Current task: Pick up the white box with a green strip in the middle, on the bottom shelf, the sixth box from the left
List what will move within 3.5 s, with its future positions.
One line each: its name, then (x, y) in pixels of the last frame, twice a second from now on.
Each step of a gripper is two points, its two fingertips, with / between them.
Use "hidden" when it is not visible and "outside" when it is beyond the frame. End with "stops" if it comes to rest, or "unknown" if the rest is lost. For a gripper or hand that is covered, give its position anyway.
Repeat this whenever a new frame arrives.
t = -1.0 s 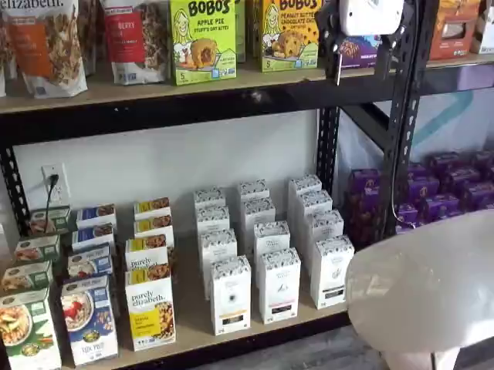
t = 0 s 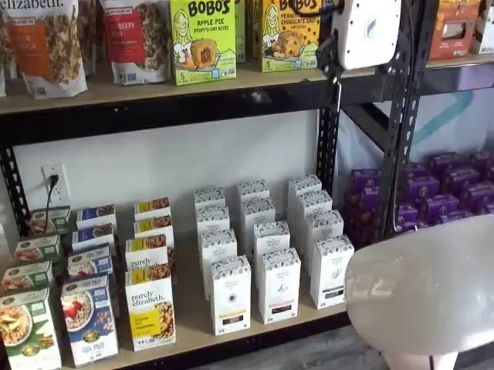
white robot gripper with black fingers: (337, 112)/(381, 103) (328, 152)/(369, 143) (322, 196)/(360, 184) (319, 227)/(354, 216) (317, 248)/(351, 239) (314, 258)/(349, 249) (312, 267)/(347, 260) (309, 277)/(344, 270)

